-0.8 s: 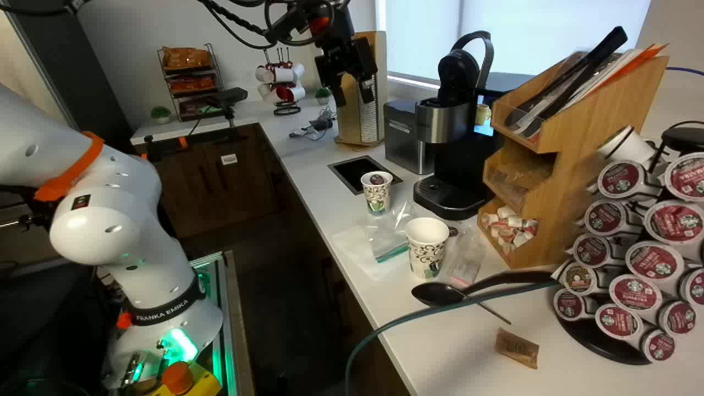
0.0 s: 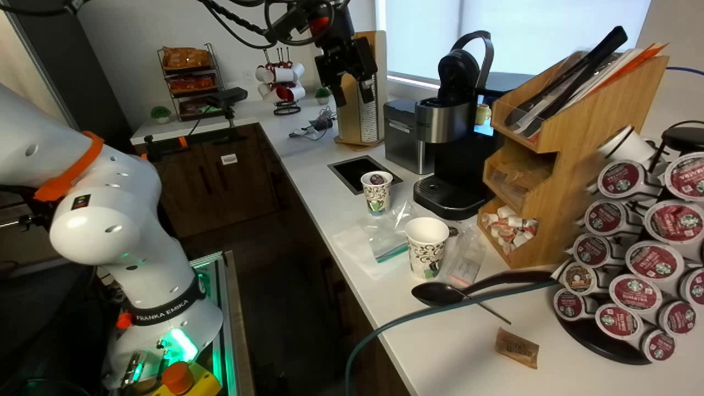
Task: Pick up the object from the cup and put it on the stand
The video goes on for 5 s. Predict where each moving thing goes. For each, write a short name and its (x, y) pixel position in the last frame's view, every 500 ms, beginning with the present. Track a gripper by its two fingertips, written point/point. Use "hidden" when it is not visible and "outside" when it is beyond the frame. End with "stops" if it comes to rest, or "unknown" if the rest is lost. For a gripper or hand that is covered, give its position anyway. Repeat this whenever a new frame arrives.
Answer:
gripper: (370, 103)/(344, 107) (370, 102)/(344, 107) (372, 114)/(349, 115) (371, 122)/(348, 120) (364, 160)/(342, 155) (370, 168)/(346, 167) (384, 173)/(359, 173) (388, 175)/(363, 174) (391, 174)/(368, 174) (391, 174)/(370, 175) (389, 178)/(371, 178)

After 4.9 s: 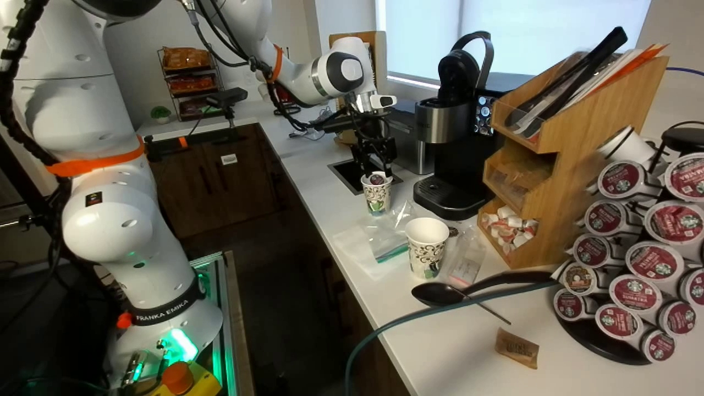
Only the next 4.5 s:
white coffee pod with dark red lid: (377, 184) (378, 184) (380, 184) (380, 182) (386, 163) (408, 139) (435, 111) (488, 71) (500, 68) (522, 74)
gripper: (390, 176)/(371, 177) (386, 179)/(377, 180) (382, 176)/(381, 176) (381, 173)/(380, 173) (382, 155)/(381, 155) (415, 117)/(414, 117) (425, 104)/(424, 104) (488, 46)/(487, 47) (490, 50)/(489, 51) (516, 62)/(515, 63)

